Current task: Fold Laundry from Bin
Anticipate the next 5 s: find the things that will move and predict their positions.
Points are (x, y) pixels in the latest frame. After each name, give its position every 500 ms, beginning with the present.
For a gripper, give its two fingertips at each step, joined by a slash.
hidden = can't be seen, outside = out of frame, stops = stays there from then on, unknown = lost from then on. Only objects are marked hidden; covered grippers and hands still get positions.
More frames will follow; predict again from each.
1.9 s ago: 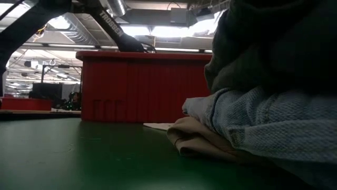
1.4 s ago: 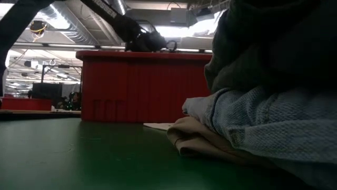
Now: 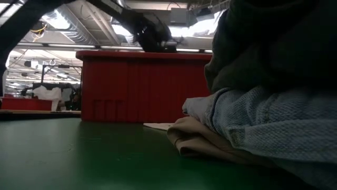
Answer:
left gripper: (159, 71)/(171, 70) (161, 79)/(172, 78) (163, 88)/(173, 86) (164, 91)/(173, 90) (167, 91)/(171, 90) (167, 76)/(169, 74) (167, 50)/(169, 49) (166, 25)/(168, 23) (166, 20)/(167, 18) stops
right gripper: outside outside outside outside outside outside outside outside (195, 15)/(193, 6) (196, 35)/(193, 29) (185, 32)/(183, 24)

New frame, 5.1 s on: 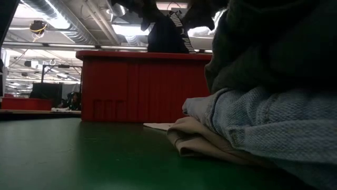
navy Puma boxer shorts: (170, 46) (170, 46) (170, 46) (170, 46) (170, 46) (170, 46) (172, 43) (178, 34) (187, 32) stops
left gripper: (166, 20)/(167, 18) (166, 20)/(167, 18) (166, 20)/(167, 18) (166, 20)/(167, 18) (166, 20)/(167, 18) (166, 20)/(167, 18) (161, 26)/(167, 21) (146, 27)/(155, 19) (133, 29)/(143, 21) (137, 41)/(141, 35) (148, 53)/(154, 50)
right gripper: (182, 31)/(180, 21) (176, 17)/(173, 11) (176, 25)/(174, 19) (178, 24)/(174, 17) (177, 22)/(172, 13) (174, 21)/(170, 15) (173, 9)/(171, 7) outside outside outside outside

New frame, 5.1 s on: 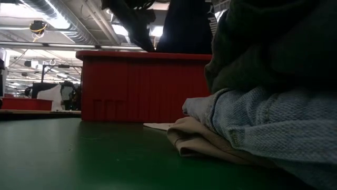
navy Puma boxer shorts: (187, 32) (187, 32) (187, 32) (186, 32) (180, 34) (167, 22) (155, 5) (167, 20) (193, 53) (224, 83) (192, 78)
left gripper: (151, 55)/(157, 53) (158, 52)/(164, 49) (162, 51)/(165, 48) (152, 53)/(154, 51) (139, 38)/(141, 36) outside outside outside outside outside outside

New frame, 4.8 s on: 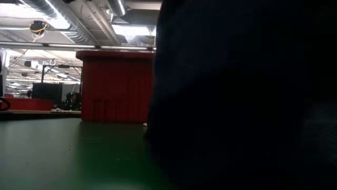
navy Puma boxer shorts: (232, 90) (132, 61) (147, 62) (157, 62) (159, 62) (160, 62) (160, 63) (159, 64) (158, 66) (144, 71) (127, 78)
left gripper: outside outside outside outside outside (131, 101)/(139, 91) (126, 78)/(133, 69) (119, 48)/(124, 43) (113, 19)/(116, 16) (90, 13)/(93, 11) (62, 13)/(65, 11)

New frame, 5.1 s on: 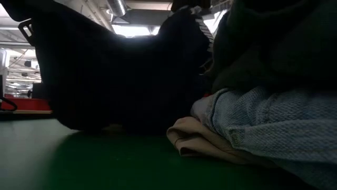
navy Puma boxer shorts: (124, 79) (111, 86) (97, 93) (95, 94) (95, 94) (97, 89) (101, 80) (107, 71) (118, 60) (128, 49) (123, 46)
left gripper: (57, 13)/(60, 11) (54, 14)/(57, 11) (51, 15)/(54, 12) (50, 15)/(53, 13) (50, 16)/(53, 13) outside outside outside outside outside outside
right gripper: (179, 14)/(183, 14) (165, 15)/(168, 21) (150, 16)/(153, 28) (134, 50)/(138, 63) (124, 79)/(132, 95) (125, 78)/(134, 92) (131, 64)/(137, 70) (135, 55)/(138, 57) outside outside outside

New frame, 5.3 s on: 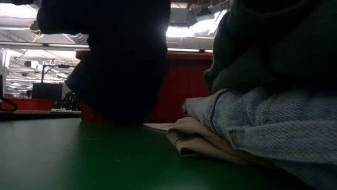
navy Puma boxer shorts: (117, 45) (111, 51) (105, 58) (103, 63) (91, 62) (82, 61) (87, 62) (98, 65) (100, 70) (100, 96) (100, 129)

